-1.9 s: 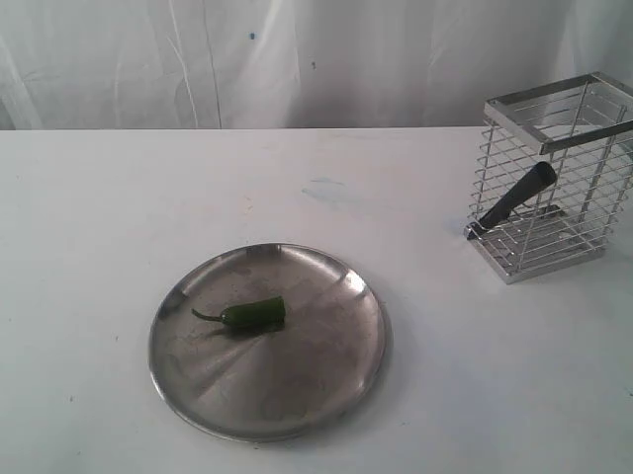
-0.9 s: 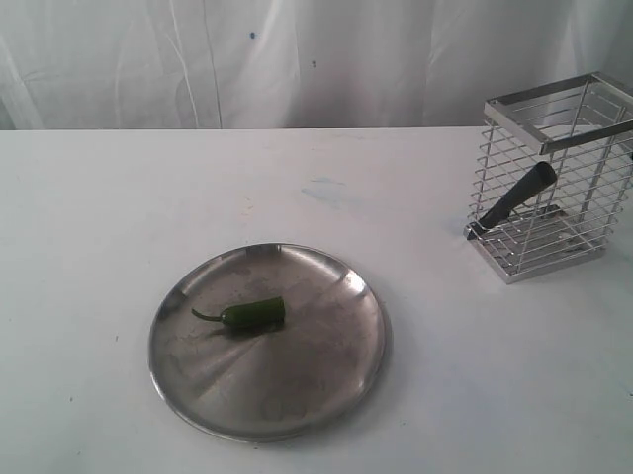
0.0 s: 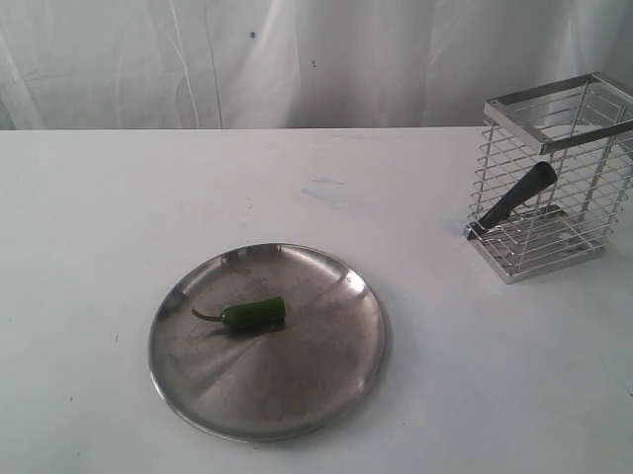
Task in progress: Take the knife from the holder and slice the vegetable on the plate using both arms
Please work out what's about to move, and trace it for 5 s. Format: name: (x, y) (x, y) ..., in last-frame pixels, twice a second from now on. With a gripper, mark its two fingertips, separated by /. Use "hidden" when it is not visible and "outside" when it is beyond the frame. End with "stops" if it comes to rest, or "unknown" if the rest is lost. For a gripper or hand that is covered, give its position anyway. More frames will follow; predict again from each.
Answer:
black knife: (512, 199) (512, 199) (512, 199) (512, 199) (512, 199) (512, 199) (512, 199) (513, 198) (520, 184) (571, 145) (548, 155)
wire knife holder: (552, 178) (552, 178) (552, 178) (552, 178) (552, 178) (552, 178) (552, 178) (552, 178) (554, 177) (563, 176) (566, 176)
robot's right gripper: outside outside outside outside (585, 420)/(585, 420) (544, 217)/(561, 214) (525, 190)/(585, 178) (493, 189)/(549, 179) (517, 185)/(536, 182) (579, 146)/(602, 143) (594, 122)/(618, 122)

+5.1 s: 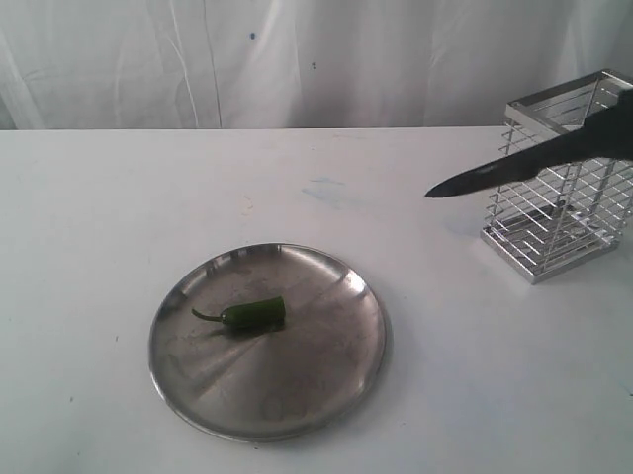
black knife: (539, 160) (445, 273) (350, 386) (345, 387) (363, 355) (393, 303) (398, 273) (390, 234) (366, 230) (363, 239) (373, 265)
robot's left gripper: outside outside outside outside outside outside outside (211, 320)/(212, 320) (337, 374)/(340, 375) (460, 312)/(463, 313) (422, 311)/(425, 311)
robot's right gripper: (591, 137)/(614, 137) (462, 358)/(478, 356) (407, 416)/(417, 409) (417, 390)/(428, 385) (427, 368)/(440, 364) (454, 304)/(468, 305) (462, 297)/(476, 297) (447, 249)/(461, 247) (437, 230)/(451, 228) (419, 246)/(433, 242) (422, 261)/(436, 257)

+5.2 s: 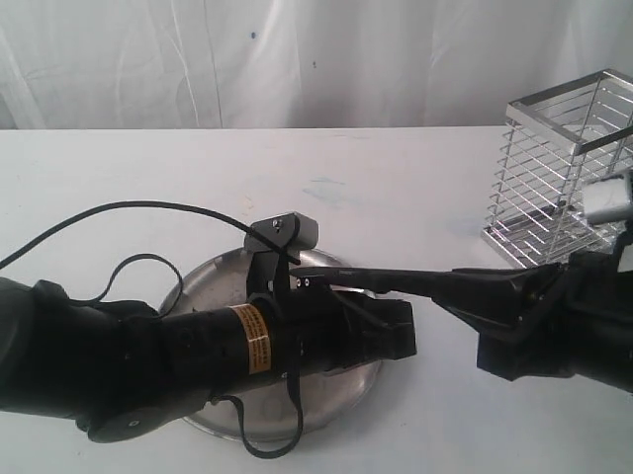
black knife: (381, 280) (390, 274) (397, 274) (397, 275) (398, 273) (408, 273) (407, 273) (368, 284) (327, 305) (311, 323) (298, 322)
robot's left gripper: (409, 316)/(413, 315) (392, 291)/(395, 290) (406, 297)/(410, 297) (409, 315)/(413, 315) (362, 319)/(365, 320) (200, 273)/(203, 273) (77, 363)/(79, 366) (187, 256)/(191, 257) (226, 252)/(229, 252) (238, 243)/(240, 243) (231, 194)/(234, 193)
robot's right gripper: (428, 286)/(442, 282) (432, 314)/(446, 309) (406, 348)/(419, 345) (388, 359)/(400, 356) (390, 365)/(403, 361) (397, 364)/(410, 360) (397, 364)/(410, 360) (335, 341)/(352, 337) (333, 394)/(351, 390) (314, 390)/(332, 387) (310, 387)/(328, 385)

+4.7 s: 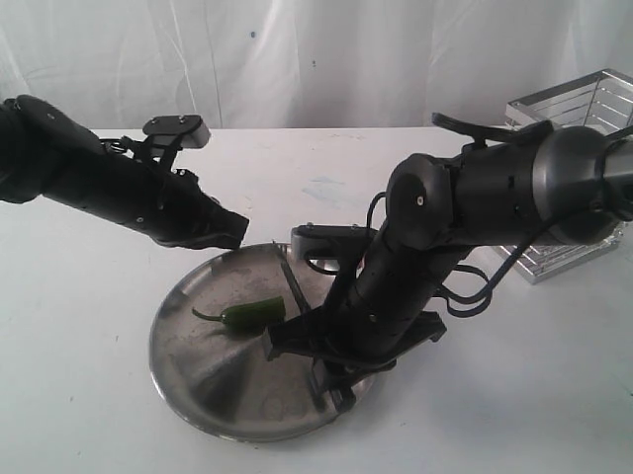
black knife: (311, 323) (290, 322) (297, 325) (294, 343) (292, 333) (292, 333) (295, 335) (296, 336) (295, 342) (294, 345) (291, 347)
robot's left gripper: (240, 239)/(243, 239) (250, 192)/(252, 192) (284, 191)/(286, 191) (288, 209)/(290, 209) (284, 241)/(286, 241) (282, 251)/(284, 251) (285, 248)/(287, 249) (285, 267)/(287, 267) (288, 274)/(290, 275) (290, 297)/(291, 296) (279, 294)/(281, 294)
robot's right gripper: (313, 389)/(332, 386) (293, 390)/(311, 386) (303, 391)/(322, 387) (295, 407)/(313, 403) (293, 401)/(311, 398) (293, 400)/(311, 398) (294, 403)/(312, 400) (294, 404)/(312, 401) stops

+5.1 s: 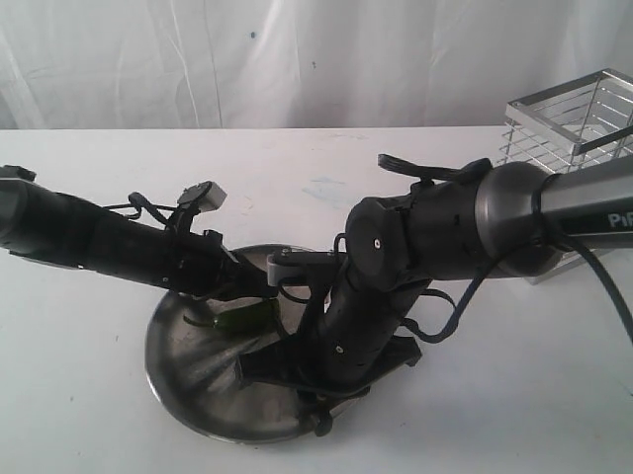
black knife: (290, 348) (290, 345) (290, 348) (291, 354) (292, 355) (292, 357) (297, 362) (314, 353) (331, 344) (342, 338) (340, 325)
round metal plate: (263, 343) (263, 343) (264, 345) (266, 348) (268, 348) (268, 348) (269, 348) (271, 350) (274, 353) stops
green pepper: (242, 317) (244, 315) (246, 316) (249, 319) (250, 318) (250, 319) (249, 323) (257, 325) (265, 327) stops
robot's left gripper: (277, 296)/(279, 296) (282, 288)/(284, 288) (264, 295)/(266, 295) (264, 292)/(266, 292) (279, 268)/(280, 267) (286, 290)/(288, 290) (284, 310)/(286, 309) (288, 312)/(289, 312) (279, 303)/(281, 303) (292, 281)/(294, 281) (221, 222)/(223, 222)
robot's right gripper: (294, 409)/(313, 407) (293, 409)/(312, 407) (293, 408)/(311, 406) (295, 417)/(314, 414) (293, 417)/(312, 415) (293, 418)/(312, 415) (297, 429)/(316, 427) (327, 427)/(347, 423) (345, 411)/(364, 406) (347, 407)/(365, 402) (345, 395)/(363, 389)

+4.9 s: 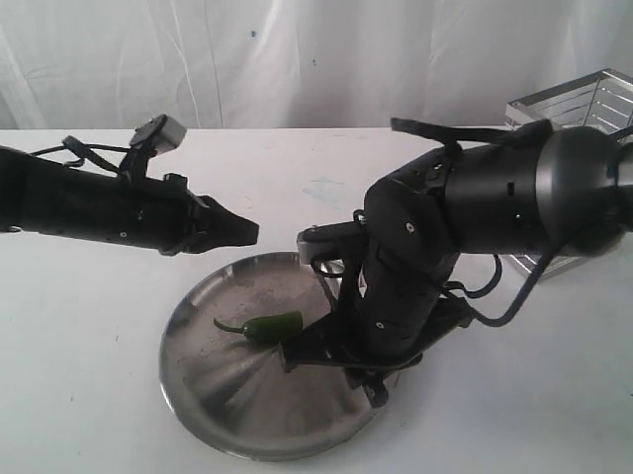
black knife: (344, 322) (324, 337) (316, 334) (315, 333) (317, 339) (320, 347) (322, 348) (327, 357) (325, 366) (320, 353) (311, 362)
robot's left gripper: (260, 234)/(262, 233) (159, 290)/(161, 293) (130, 340)/(133, 337) (106, 261)/(108, 264) (105, 274)/(108, 271) outside (183, 211)/(186, 212) (267, 236)/(270, 236) (277, 261)/(279, 261) stops
robot's right gripper: (350, 383)/(368, 378) (338, 417)/(356, 409) (326, 397)/(343, 390) (331, 409)/(349, 401) (330, 408)/(348, 401) (343, 433)/(361, 425) (349, 450)/(367, 442) (328, 422)/(348, 420) (327, 438)/(347, 436) (317, 421)/(336, 419) (307, 433)/(327, 431)

